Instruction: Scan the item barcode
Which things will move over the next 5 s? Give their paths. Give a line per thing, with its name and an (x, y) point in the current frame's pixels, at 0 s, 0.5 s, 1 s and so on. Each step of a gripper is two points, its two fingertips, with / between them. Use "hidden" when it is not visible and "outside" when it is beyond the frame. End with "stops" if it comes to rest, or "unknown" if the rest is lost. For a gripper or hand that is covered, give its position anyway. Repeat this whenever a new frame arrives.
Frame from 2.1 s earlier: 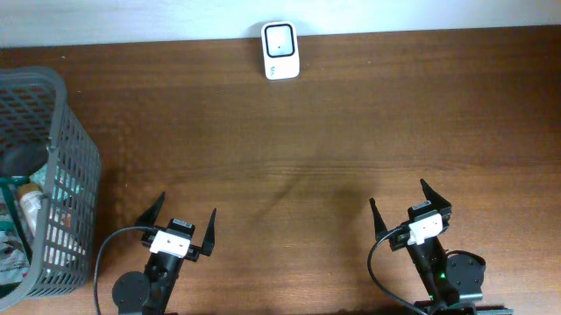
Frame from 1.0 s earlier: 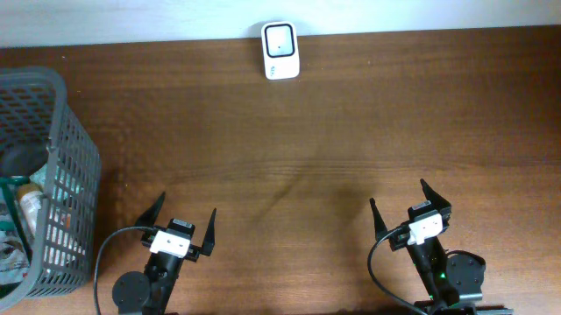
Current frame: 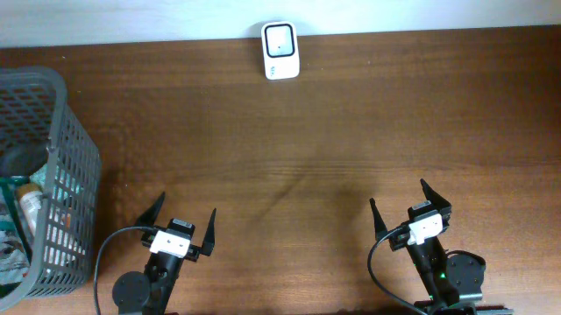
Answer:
robot's left gripper: (165, 192)/(212, 208) (165, 192)/(212, 208) (160, 191)/(209, 207) (143, 146)/(196, 165) (170, 104)/(212, 122) (173, 135)/(208, 143) (1, 150)/(58, 118) outside outside outside/(17, 229) (16, 250)/(23, 242)

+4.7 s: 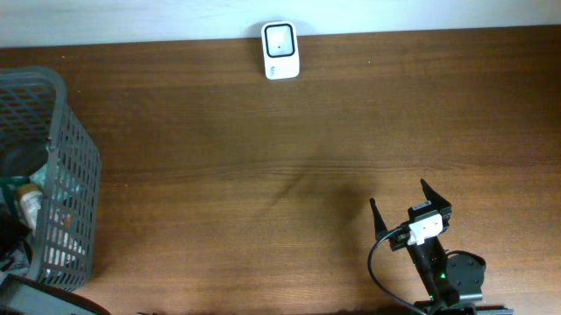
green and white flat packet: (9, 236) (4, 228) (25, 170) (130, 142) (234, 115) (265, 149) (286, 167) (291, 171) stops
robot's left gripper: outside/(21, 230) (17, 243)/(17, 243) outside (144, 83)/(144, 83) (227, 129)/(227, 129) (266, 165)/(266, 165) (272, 181)/(290, 175) (210, 151)/(252, 147) (18, 145)/(62, 113) outside/(18, 187) (24, 257)/(47, 216)

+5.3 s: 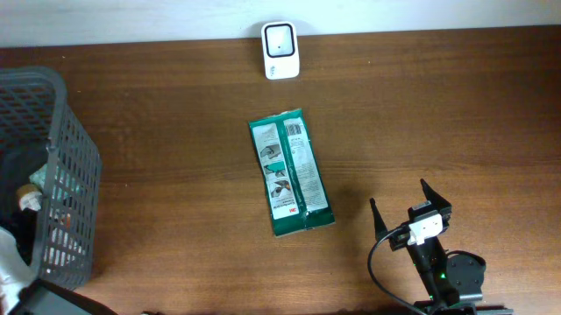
white tube with tan cap: (36, 219) (36, 219) (34, 220) (13, 182) (86, 131) (202, 145) (242, 180) (247, 188) stops
small orange box: (60, 226) (60, 226) (60, 226) (60, 226) (74, 224) hidden (74, 224) stops
robot's left gripper: (24, 266)/(46, 228) (33, 249)/(54, 219) (45, 223)/(46, 222) outside (52, 106)/(52, 106) (217, 138)/(217, 138) (243, 181)/(243, 181) (222, 176)/(248, 168) (29, 129)/(63, 102) (1, 184)/(23, 156) (48, 197)/(66, 176)

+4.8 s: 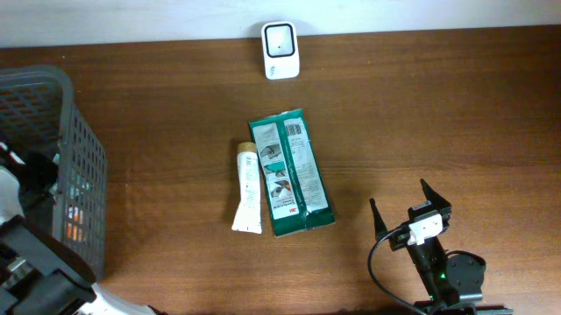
small mint green pouch: (61, 179) (59, 177) (48, 169) (41, 115) (174, 146) (221, 179) (209, 187) stops
robot's left gripper: (37, 193)/(56, 171) (55, 189)/(66, 176) (58, 180)/(59, 180) (2, 121)/(2, 121) (179, 133)/(179, 133) (214, 171)/(221, 170) (161, 122)/(188, 115) outside/(18, 125) (17, 192)/(35, 169) (53, 218)/(69, 197) (63, 213)/(63, 213)

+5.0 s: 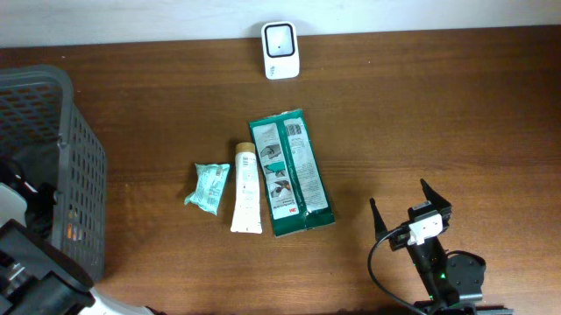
small orange box: (74, 224) (16, 162) (173, 122) (294, 144) (308, 149) (322, 155) (330, 158) stops
robot's left gripper: (63, 213)/(63, 213) (4, 142)/(4, 142) (180, 89)/(180, 89) (321, 134)/(321, 134) (340, 148)/(360, 158) (255, 83)/(285, 89) (19, 107)/(65, 85) outside/(13, 138) outside/(10, 207) outside/(8, 219) outside/(10, 220)

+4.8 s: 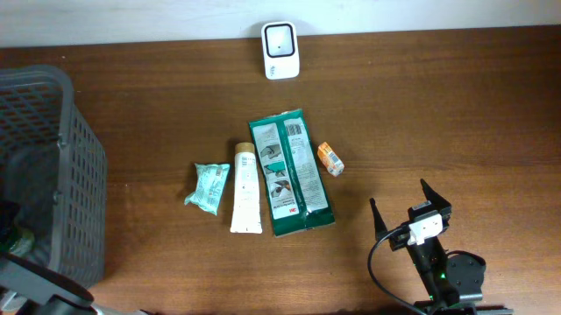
jar with green lid: (13, 239) (18, 232) (22, 226) hidden (70, 84) (151, 109) (215, 130) stops
robot's left gripper: outside/(5, 218) outside/(10, 224) (5, 237)/(20, 211) (26, 193)/(44, 170) (15, 107)/(46, 85) (166, 105)/(197, 99) (199, 120)/(225, 116) (201, 128)/(232, 123) (152, 70)/(202, 68) (25, 75)/(82, 67) (20, 88)/(76, 78)

